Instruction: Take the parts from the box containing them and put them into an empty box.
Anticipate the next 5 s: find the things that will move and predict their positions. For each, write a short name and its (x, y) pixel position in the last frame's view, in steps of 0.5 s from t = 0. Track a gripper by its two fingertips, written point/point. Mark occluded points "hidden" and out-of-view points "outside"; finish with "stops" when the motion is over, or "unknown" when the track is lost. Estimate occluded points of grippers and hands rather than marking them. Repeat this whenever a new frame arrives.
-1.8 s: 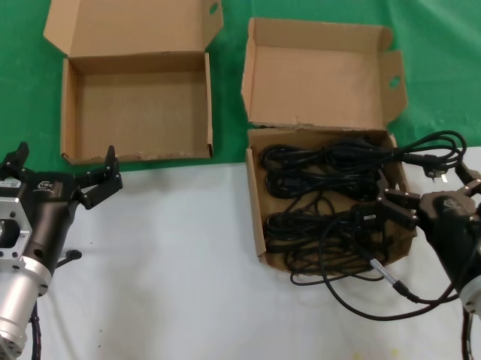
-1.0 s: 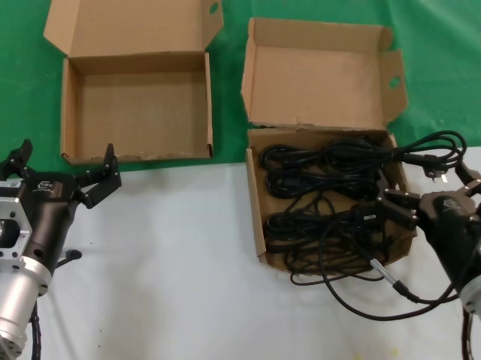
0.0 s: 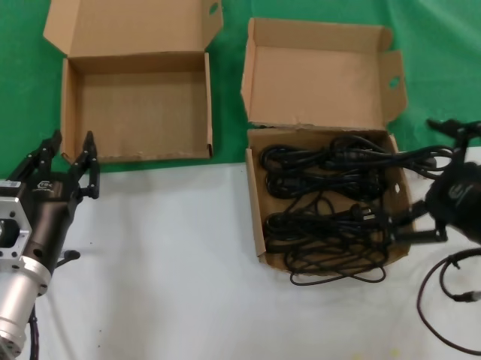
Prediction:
bundled black power cable: (391, 157) (391, 157) (391, 157) (391, 157) (390, 156) (380, 135) (356, 88) (252, 86) (149, 84) (154, 91) (180, 99)
robot's left gripper: (54, 134)/(92, 135) (64, 132)/(84, 133) (69, 132)/(79, 133) stops
robot's right gripper: (370, 202)/(427, 126) (387, 219)/(386, 135) (375, 194)/(367, 116) (363, 183)/(358, 123) (353, 164)/(351, 134) (350, 145)/(350, 135) (311, 83)/(311, 74) (187, 36)/(187, 27) (131, 44)/(130, 32) (163, 41)/(164, 14) (189, 60)/(197, 3)

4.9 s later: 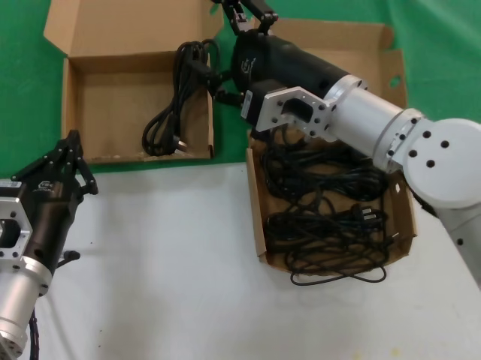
robot's left gripper: (71, 132)/(77, 132) (71, 132)/(77, 132) (71, 132)/(77, 132) (70, 133)/(77, 133) (61, 135)/(84, 136) (46, 139)/(94, 141) (29, 146)/(104, 148) (22, 150)/(106, 152) stops
robot's right gripper: (189, 57)/(196, 7) (215, 56)/outside (286, 45)/outside (302, 60)/outside (315, 78)/(391, 0) (330, 100)/(411, 41) (346, 124)/(428, 84) (364, 152)/(444, 129) (375, 170)/(453, 158) stops

